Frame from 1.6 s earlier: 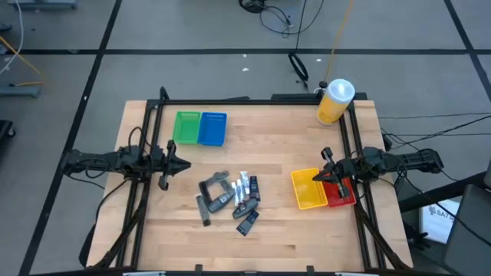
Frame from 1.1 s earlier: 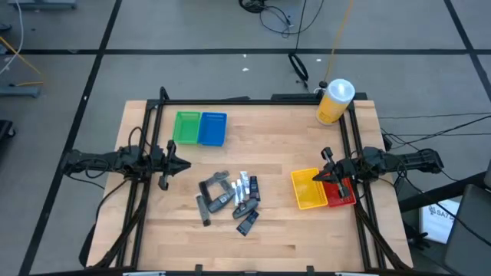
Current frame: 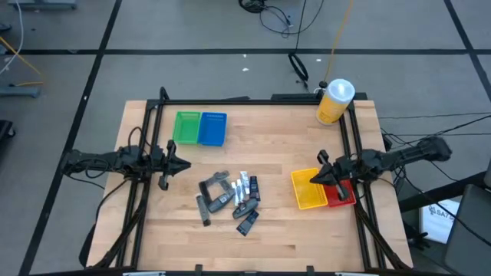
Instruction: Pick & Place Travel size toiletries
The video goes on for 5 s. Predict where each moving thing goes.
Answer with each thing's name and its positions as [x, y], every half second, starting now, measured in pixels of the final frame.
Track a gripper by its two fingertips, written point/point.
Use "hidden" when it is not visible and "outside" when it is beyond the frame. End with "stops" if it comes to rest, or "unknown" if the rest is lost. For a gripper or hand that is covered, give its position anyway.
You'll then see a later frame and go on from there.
robot's left gripper: [192, 164]/[191, 166] [186, 156]/[186, 158] [202, 163]/[202, 164] [192, 177]/[195, 186] [197, 182]/[201, 190] [204, 184]/[206, 190] [208, 184]/[209, 184] [216, 181]/[216, 181] [223, 184]/[223, 184] [222, 186]/[222, 187] [221, 187]/[221, 188]
robot's right gripper: [308, 184]/[308, 184] [287, 191]/[287, 190] [258, 193]/[257, 187] [253, 192]/[252, 184] [255, 203]/[254, 195] [256, 204]/[254, 196] [256, 204]/[254, 196] [254, 203]/[253, 195] [246, 189]/[251, 178] [249, 185]/[256, 178] [251, 184]/[254, 180]

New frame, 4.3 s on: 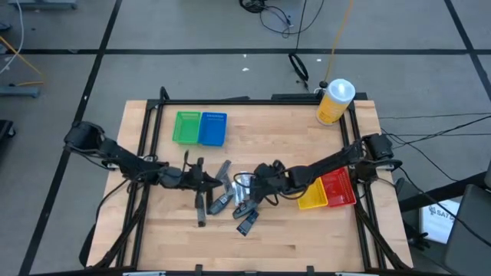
dark navy tube: [254, 189] [254, 190] [259, 192] [306, 192] [334, 192] stops
robot's left gripper: [223, 184]/[223, 184] [221, 188]/[221, 189] [221, 187]/[221, 188] [221, 187]/[221, 188] [221, 187]/[221, 188] [221, 188]/[221, 188] [222, 186]/[222, 187] [228, 172]/[228, 173] [223, 158]/[230, 168] [225, 159]/[231, 166] [225, 162]/[225, 162]
robot's right gripper: [251, 184]/[259, 175] [251, 185]/[256, 179] [257, 180]/[259, 177] [320, 176]/[323, 175] [332, 187]/[335, 186] [330, 182]/[337, 179] [299, 176]/[304, 171] [266, 193]/[266, 183] [255, 183]/[259, 175] stops

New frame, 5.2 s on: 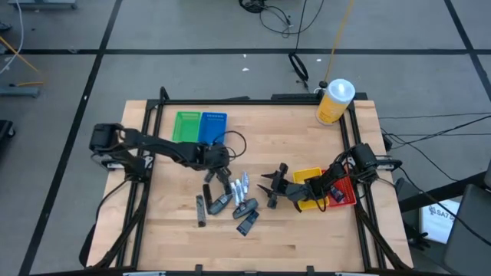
grey wrapped packet: [226, 182] [226, 182] [226, 182] [226, 182] [227, 182] [224, 168] [221, 150] [218, 132] stops
small white toothpaste tube: [240, 190] [240, 190] [240, 190] [240, 190] [240, 190] [242, 188] [244, 185] [246, 182] stops
small white toothpaste tube: [245, 182] [245, 182] [245, 182] [245, 182] [245, 182] [247, 181] [250, 178] [253, 176] stops
robot's left gripper: [221, 160]/[222, 160] [212, 155]/[213, 156] [217, 175]/[213, 186] [227, 175]/[221, 184] [230, 178]/[227, 183] [227, 163]/[227, 164] [218, 128]/[218, 128] [214, 127]/[214, 127] [211, 124]/[216, 128] [215, 154]/[217, 160] [223, 180]/[225, 188]

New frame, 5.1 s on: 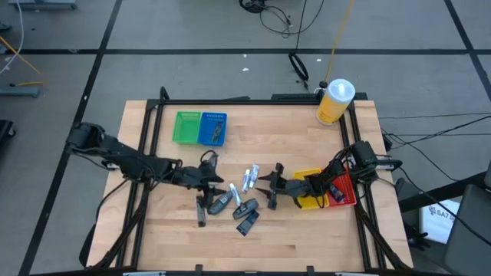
small grey bottle: [221, 202] [221, 202] [221, 201] [212, 181] [195, 141] [191, 127] stops
robot's left gripper: [225, 182]/[226, 192] [219, 190]/[222, 203] [218, 197]/[224, 209] [208, 189]/[214, 197] [187, 133]/[196, 139] [183, 124]/[192, 127] [184, 129]/[193, 131] [182, 128]/[194, 132] [206, 133]/[215, 142] [218, 156]/[224, 166] [229, 168]/[236, 180]
robot's right gripper: [254, 187]/[256, 179] [258, 167]/[261, 156] [260, 164]/[263, 153] [260, 164]/[263, 154] [260, 164]/[263, 154] [260, 164]/[263, 154] [260, 164]/[263, 154] [260, 164]/[263, 154] [258, 171]/[259, 161] [252, 192]/[250, 180] [251, 211]/[248, 200]

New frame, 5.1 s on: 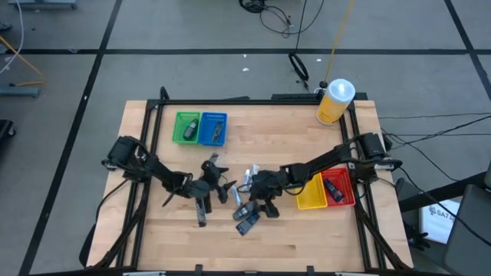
small grey bottle: [245, 210] [241, 209] [235, 195] [229, 177] [226, 170] [210, 157] [189, 125] [184, 128] stops
robot's left gripper: [230, 169]/[237, 181] [232, 174]/[238, 187] [225, 170]/[226, 186] [224, 164]/[226, 180] [226, 165]/[228, 177] [210, 154]/[214, 164] [179, 121]/[188, 126] [180, 122]/[188, 126] [181, 124]/[190, 129] [188, 114]/[199, 122] [213, 151]/[218, 164]
robot's right gripper: [253, 213]/[249, 202] [248, 209]/[245, 200] [234, 187]/[233, 177] [230, 176]/[230, 167] [230, 175]/[230, 166] [237, 170]/[239, 157] [251, 183]/[252, 171] [252, 190]/[253, 177] [252, 190]/[253, 178] [251, 183]/[252, 171] [247, 179]/[249, 167]

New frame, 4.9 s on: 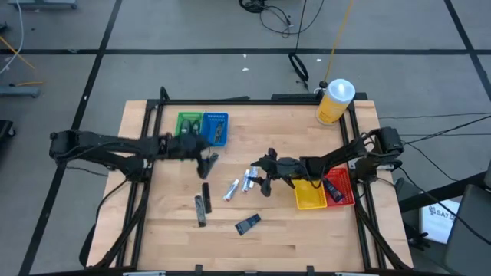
grey wrapped packet: [209, 166] [209, 166] [209, 166] [210, 168] [213, 176] [213, 176] [213, 176] [212, 176] [212, 175] [212, 174] [196, 138]
robot's left gripper: [214, 144]/[218, 158] [194, 167]/[205, 174] [204, 166]/[213, 173] [206, 169]/[211, 172] [210, 175]/[213, 178] [213, 174]/[216, 178] [207, 169]/[215, 178] [210, 172]/[215, 178] [212, 174]/[213, 175] [213, 174]/[213, 174] [211, 145]/[211, 145]
robot's right gripper: [247, 178]/[250, 166] [247, 180]/[249, 168] [246, 180]/[248, 167] [245, 186]/[245, 172] [256, 194]/[256, 178] stops

